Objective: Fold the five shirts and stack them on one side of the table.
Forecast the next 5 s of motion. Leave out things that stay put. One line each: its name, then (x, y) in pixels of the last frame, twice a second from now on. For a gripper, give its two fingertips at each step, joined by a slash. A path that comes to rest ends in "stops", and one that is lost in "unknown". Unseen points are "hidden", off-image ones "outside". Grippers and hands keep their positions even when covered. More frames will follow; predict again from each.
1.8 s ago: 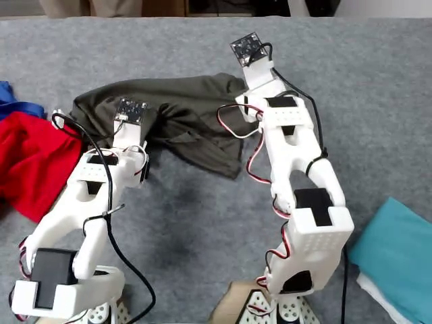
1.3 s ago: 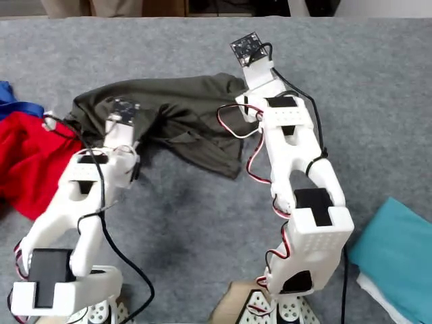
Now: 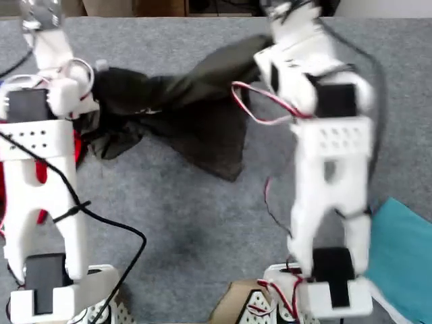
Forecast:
olive green T-shirt: (181, 105) (217, 120) (241, 130) (214, 124) (192, 119) (193, 123) (200, 143) (204, 157) (194, 169) stops
left gripper: (100, 80)/(93, 82) (62, 77)/(56, 81) (37, 73)/(30, 77) (58, 62)/(52, 65) (77, 51)/(71, 54) (89, 55)/(82, 56) (107, 102)/(100, 103) (113, 137)/(106, 138) (113, 163)/(107, 164) (113, 182)/(106, 182) (117, 203)/(110, 204)
right gripper: (267, 49)/(275, 45) (353, 46)/(361, 42) (408, 41)/(416, 37) (340, 26)/(348, 22) (284, 12)/(292, 9) (277, 13)/(284, 10) (277, 38)/(284, 34) (279, 59)/(286, 55) (278, 123)/(285, 119) (281, 186)/(287, 182) (282, 204)/(288, 200)

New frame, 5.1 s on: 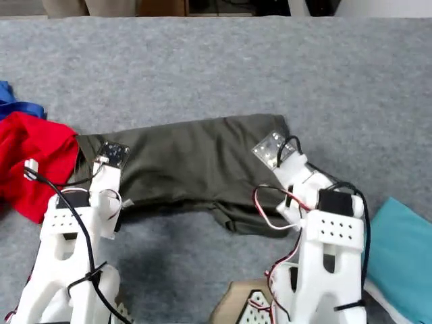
left gripper: (117, 208)/(111, 208) (112, 201)/(99, 202) (106, 175)/(89, 180) (101, 148)/(83, 154) (97, 128)/(80, 134) (93, 109)/(77, 115) (90, 120)/(75, 125) (82, 166)/(69, 169) (76, 187)/(64, 191) stops
right gripper: (282, 205)/(288, 201) (281, 200)/(293, 192) (269, 162)/(282, 153) (261, 134)/(275, 126) (263, 127)/(276, 120) (264, 120)/(278, 113) (241, 164)/(252, 155) (214, 206)/(223, 195) (204, 215)/(212, 204) (204, 210)/(212, 199) (199, 212)/(208, 202)

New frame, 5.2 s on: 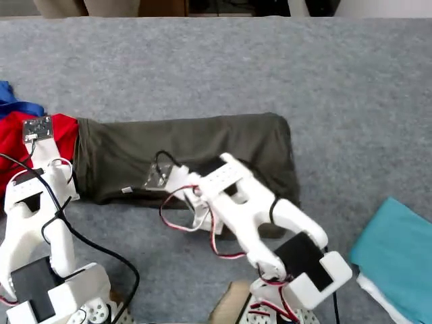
olive green T-shirt: (193, 168) (192, 171) (192, 171) (192, 171) (192, 171) (192, 171) (192, 171) (192, 171) (195, 170) (199, 168) (202, 166)
left gripper: (75, 186)/(64, 190) (75, 186)/(64, 190) (75, 186)/(64, 190) (75, 186)/(64, 190) (75, 186)/(64, 190) (75, 186)/(64, 190) (75, 186)/(64, 190) (75, 186)/(64, 190) (81, 182)/(70, 186) (92, 175)/(81, 178) (103, 167)/(91, 170)
right gripper: (194, 217)/(203, 207) (203, 213)/(211, 203) (214, 191)/(224, 182) (222, 181)/(231, 173) (222, 191)/(232, 183) (223, 202)/(232, 193) (232, 205)/(241, 197) (243, 206)/(253, 199) (253, 193)/(263, 186) (263, 170)/(273, 164) (273, 148)/(283, 142)

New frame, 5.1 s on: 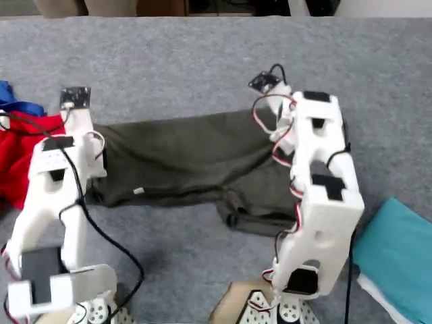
olive green T-shirt: (203, 166) (201, 161) (200, 161) (199, 161) (199, 161) (199, 161) (197, 162) stops
left gripper: (105, 166)/(93, 169) (99, 157)/(88, 161) (93, 151)/(83, 155) (103, 177)/(93, 180) (95, 165)/(84, 170) (103, 179)/(93, 185) (103, 179)/(92, 184) (102, 176)/(90, 181) (113, 183)/(94, 188) (111, 183)/(97, 187) (106, 181)/(99, 185)
right gripper: (275, 143)/(286, 137) (282, 129)/(292, 123) (282, 131)/(292, 125) (271, 157)/(282, 151) (269, 157)/(280, 151) (269, 156)/(280, 150) (267, 155)/(278, 149) stops

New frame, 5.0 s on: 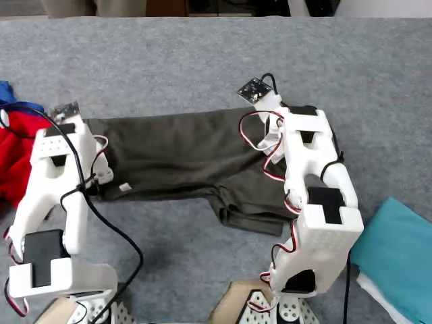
left gripper: (106, 181)/(99, 185) (97, 165)/(90, 169) (85, 163)/(78, 167) (86, 169)/(78, 173) (91, 166)/(76, 170) (87, 159)/(68, 163) (89, 167)/(73, 174) (96, 175)/(82, 186) (99, 177)/(84, 186) (95, 175)/(81, 184) (98, 188)/(85, 196)
right gripper: (266, 154)/(276, 148) (268, 154)/(278, 148) (269, 153)/(280, 147) (269, 153)/(279, 146) (271, 155)/(282, 149) (268, 160)/(280, 155) (258, 166)/(270, 163) (259, 168)/(271, 166) (280, 169)/(292, 167) (288, 165)/(301, 162) (289, 185)/(300, 179)

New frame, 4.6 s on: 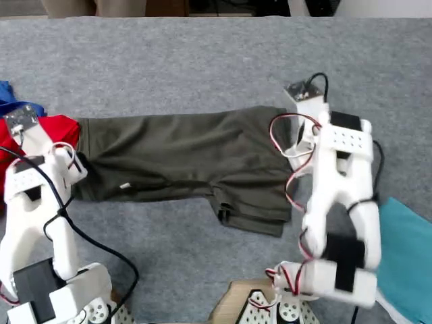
left gripper: (94, 174)/(80, 184) (99, 192)/(86, 199) (102, 190)/(90, 199) (98, 187)/(88, 196) (97, 186)/(88, 196) (96, 181)/(86, 191) (95, 178)/(85, 189) (97, 186)/(87, 195) (93, 185)/(84, 193) (89, 183)/(84, 188) (84, 169)/(79, 173)
right gripper: (289, 163)/(301, 160) (289, 190)/(300, 184) (287, 207)/(298, 199) (283, 215)/(294, 208) (284, 208)/(295, 203) (285, 202)/(296, 198) (285, 202)/(296, 198) (285, 202)/(296, 198) (285, 202)/(295, 199) (286, 200)/(293, 198) (288, 194)/(295, 192)

